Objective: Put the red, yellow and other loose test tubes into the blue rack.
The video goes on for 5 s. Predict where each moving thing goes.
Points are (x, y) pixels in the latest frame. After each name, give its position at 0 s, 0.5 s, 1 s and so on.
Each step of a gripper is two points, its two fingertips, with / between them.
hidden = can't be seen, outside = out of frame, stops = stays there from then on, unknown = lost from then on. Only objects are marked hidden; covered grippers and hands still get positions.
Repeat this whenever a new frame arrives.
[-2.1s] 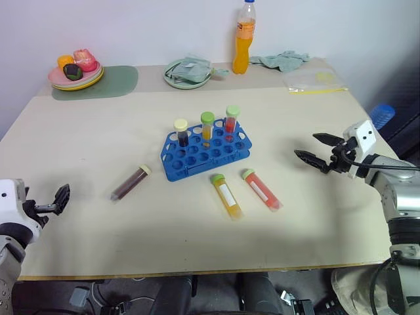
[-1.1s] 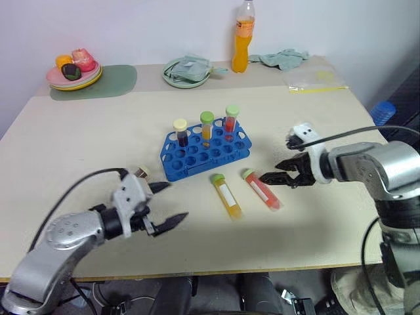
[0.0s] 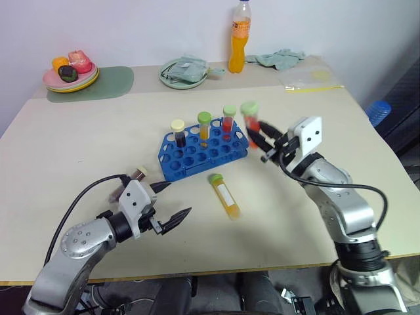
red test tube with green cap: (251, 124) (247, 120) (240, 122) (238, 136) (236, 137) stops
yellow test tube with green cap: (225, 196) (224, 196) (224, 196) (224, 196) (222, 196) (222, 196) (221, 194) (217, 135) (204, 134) (208, 140) (209, 146)
left gripper: (172, 182)/(192, 207) (176, 176)/(197, 200) (180, 175)/(200, 198) (182, 174)/(202, 197) (175, 183)/(193, 209) (165, 203)/(178, 230) (167, 203)/(182, 231) (165, 185)/(184, 209) (165, 170)/(187, 189) (156, 165)/(179, 182) (136, 162)/(159, 176)
right gripper: (246, 128)/(259, 121) (240, 121)/(253, 116) (232, 123)/(246, 118) (222, 125)/(247, 114) (244, 169)/(260, 155) (219, 190)/(224, 185) (215, 193)/(220, 187) (211, 138)/(224, 129) (199, 137)/(211, 131) (197, 137)/(212, 126) (194, 153)/(213, 129)

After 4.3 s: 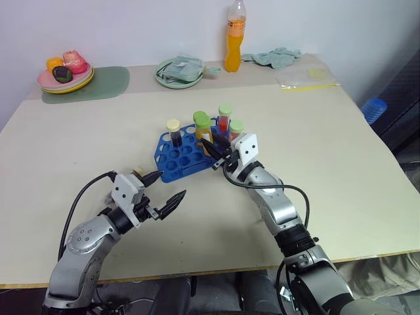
yellow test tube with green cap: (205, 136) (211, 146) (207, 146) (206, 146) (212, 145) stops
dark brown test tube with cream cap: (124, 186) (125, 186) (123, 187) (116, 184) (101, 166) (89, 164) (83, 132) (121, 118) (176, 128) (189, 137) (186, 143)
left gripper: (165, 171)/(186, 190) (143, 156)/(168, 171) (126, 172)/(146, 183) (115, 175)/(129, 180) (107, 155)/(121, 156) (88, 164)/(98, 169) (79, 137)/(92, 138) (116, 124)/(131, 126) (170, 132)/(185, 136) (182, 139)/(197, 142) (179, 142)/(199, 147)
right gripper: (201, 138)/(212, 133) (190, 135)/(213, 116) (201, 179)/(211, 148) (204, 196)/(211, 161) (203, 197)/(210, 165) (201, 196)/(210, 165) (202, 196)/(211, 166) (207, 191)/(219, 164) (215, 185)/(228, 162) stops

